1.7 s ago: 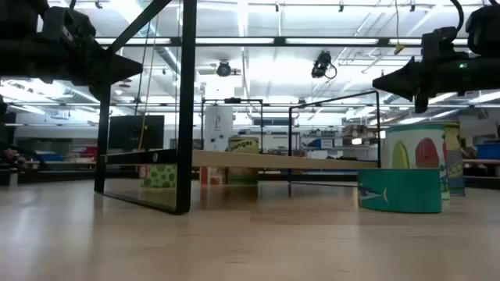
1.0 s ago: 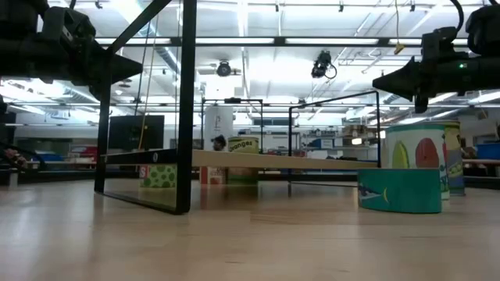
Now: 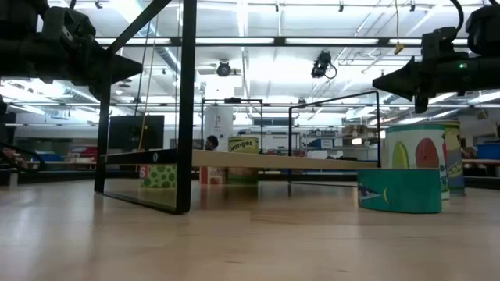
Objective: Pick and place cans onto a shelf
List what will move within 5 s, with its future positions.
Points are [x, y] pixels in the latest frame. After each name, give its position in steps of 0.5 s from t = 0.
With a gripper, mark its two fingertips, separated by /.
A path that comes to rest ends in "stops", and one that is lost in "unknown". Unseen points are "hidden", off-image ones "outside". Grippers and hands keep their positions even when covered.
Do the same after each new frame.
robot's left gripper: [142, 71]/[141, 68] [142, 67]/[142, 65] [140, 32]/[139, 29] [157, 34]/[157, 31] [185, 60]/[185, 55] [207, 93]/[212, 84] [230, 97]/[237, 90] [240, 102]/[249, 96] [240, 107]/[250, 103] [244, 117]/[255, 112] [236, 112]/[239, 114]
robot's right gripper: [372, 83]/[372, 84] [372, 83]/[372, 84] [372, 83]/[372, 84] [372, 83]/[372, 84] [372, 82]/[372, 83] [373, 74]/[373, 76] [377, 51]/[377, 52] [388, 21]/[388, 22] [385, 28]/[385, 29] [378, 40]/[379, 41] [365, 50]/[372, 54]

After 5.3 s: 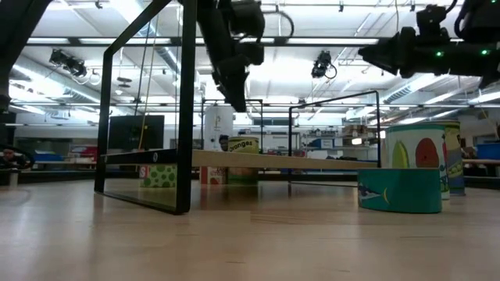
yellow-green oranges can: [243, 160] [243, 160] [247, 160] [254, 161] [257, 161] [259, 161] [259, 162] [255, 160] [265, 129] [285, 122] [294, 128]
robot's left gripper: [239, 113]/[244, 112] [223, 145]/[223, 149] [236, 148]/[238, 154] [251, 146]/[255, 150] [251, 144]/[253, 151] [258, 142]/[261, 149] [259, 149]/[260, 157] [255, 148]/[259, 155] [259, 116]/[274, 115] [276, 116]/[298, 109] [285, 128]/[304, 124]

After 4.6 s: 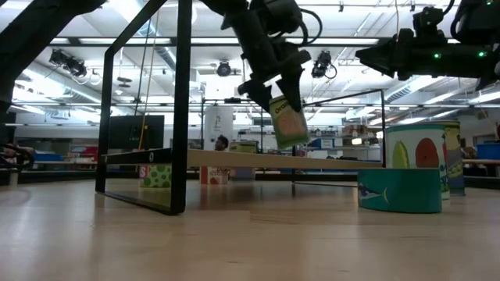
yellow-green oranges can: [289, 122] [295, 129] [299, 133] [300, 133] stops
robot's left gripper: [278, 118]/[299, 111] [290, 126]/[308, 122] [292, 123]/[309, 122] [294, 121]/[310, 121] [293, 121]/[310, 121] [297, 119]/[316, 117] [295, 120]/[314, 119] [297, 120]/[314, 119] [298, 120]/[318, 117] [298, 106]/[315, 103] [277, 105]/[284, 103]

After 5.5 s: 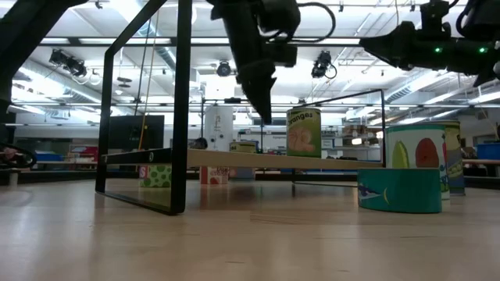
yellow-green oranges can: [304, 133] [304, 133] [304, 133] [304, 133] [302, 133] [298, 133] [295, 133] [294, 134] stops
robot's left gripper: [266, 119]/[270, 122] [261, 118]/[265, 122] [262, 123]/[266, 125] [260, 116]/[272, 120] [267, 117]/[282, 119] [266, 119]/[280, 125] [260, 122]/[273, 130] [262, 121]/[275, 128] [260, 118]/[273, 124] stops
robot's right gripper: [359, 42]/[365, 47] [337, 36]/[338, 45] [313, 70]/[314, 75] [313, 95]/[313, 89] [322, 122]/[319, 107] [314, 121]/[311, 104] [316, 120]/[313, 104] [311, 121]/[308, 104] [316, 116]/[313, 98] [309, 121]/[306, 106] [306, 120]/[304, 104]

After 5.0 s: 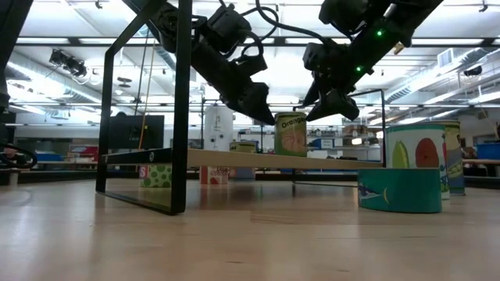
blue and yellow peas can: [438, 158] [438, 158] [438, 158] [438, 158] [438, 158] [442, 158] [421, 140] [383, 111] [354, 114] [339, 130] [335, 131]
robot's left gripper: [262, 118]/[275, 123] [258, 121]/[268, 124] [252, 105]/[262, 106] [220, 91]/[227, 90] [219, 78]/[226, 73] stops
robot's right gripper: [306, 120]/[304, 104] [313, 117]/[309, 101] [335, 80]/[331, 73] [389, 76]/[371, 77] [440, 119]/[388, 117] [462, 143]/[404, 138] [469, 157]/[420, 152] [413, 108]/[375, 105] [370, 122]/[343, 118] [355, 132]/[328, 129] [358, 132]/[328, 125]

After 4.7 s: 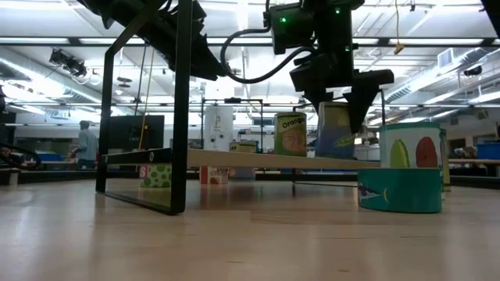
pale yellow and white can: [427, 160] [427, 160] [427, 160] [427, 160] [427, 160] [427, 160] [427, 160] [426, 154] [419, 124] [384, 111] [329, 110]
robot's left gripper: [217, 79]/[226, 74] [217, 79]/[226, 74] [218, 82]/[227, 77] [234, 108]/[245, 106] [239, 115]/[248, 113] [238, 116]/[247, 114] [240, 118]/[248, 117] [239, 118]/[248, 117] [238, 119]/[246, 118] [237, 122]/[245, 120] [225, 117]/[230, 116]
robot's right gripper: [355, 133]/[326, 130] [360, 129]/[331, 122] [358, 116]/[330, 106] [367, 77]/[346, 70] [416, 85]/[392, 81] [434, 115]/[411, 110] [427, 135]/[404, 129] [431, 149]/[409, 143] [430, 126]/[410, 130] [390, 58]/[374, 70] [307, 69]/[295, 74]

